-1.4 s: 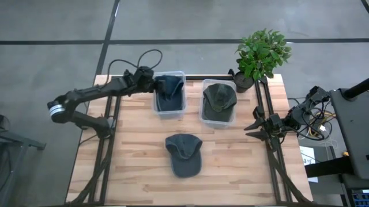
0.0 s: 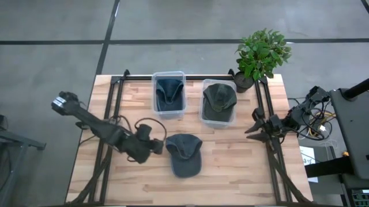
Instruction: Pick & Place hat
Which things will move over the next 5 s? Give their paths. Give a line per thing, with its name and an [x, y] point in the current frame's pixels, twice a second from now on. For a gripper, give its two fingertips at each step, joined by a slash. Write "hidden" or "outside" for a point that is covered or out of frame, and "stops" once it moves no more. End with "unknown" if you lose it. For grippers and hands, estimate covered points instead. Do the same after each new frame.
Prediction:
faded blue baseball cap: [184, 155] [184, 155] [184, 155] [184, 155] [184, 155] [184, 155] [179, 156] [172, 157] [162, 162] [157, 160] [166, 171]
robot's left gripper: [158, 143]/[163, 144] [161, 150]/[166, 151] [160, 154]/[166, 155] [166, 155]/[171, 155] [170, 156]/[175, 156] [171, 159]/[177, 159] [174, 161]/[174, 161] [174, 164]/[174, 164] [151, 169]/[151, 169] [151, 171]/[151, 171] [167, 168]/[167, 168]
robot's right gripper: [246, 136]/[245, 133] [257, 136]/[255, 132] [255, 144]/[252, 141] [250, 148]/[247, 145] stops

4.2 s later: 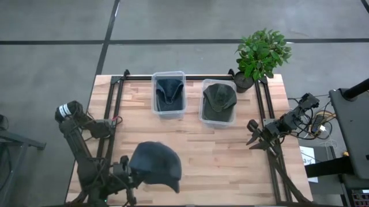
faded blue baseball cap: [157, 164] [157, 158] [171, 181] [174, 169] [182, 135] [183, 110] [177, 101] [171, 92] stops
robot's left gripper: [151, 170]/[151, 170] [154, 163]/[154, 164] [166, 188]/[166, 188] [168, 175]/[168, 175] [178, 143]/[178, 143] [167, 95]/[168, 95] [161, 86]/[161, 86] [161, 94]/[161, 94] [162, 95]/[163, 95] [162, 96]/[163, 96] [160, 95]/[165, 94]

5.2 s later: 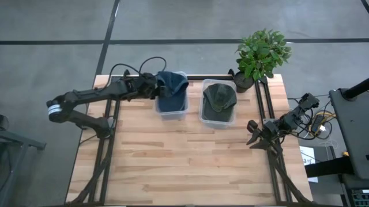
robot's left gripper: [161, 91]/[167, 91] [159, 87]/[164, 87] [164, 75]/[169, 76] [162, 86]/[168, 87] [168, 83]/[173, 85] [158, 88]/[162, 92] [149, 104]/[152, 109] [150, 118]/[148, 123] stops

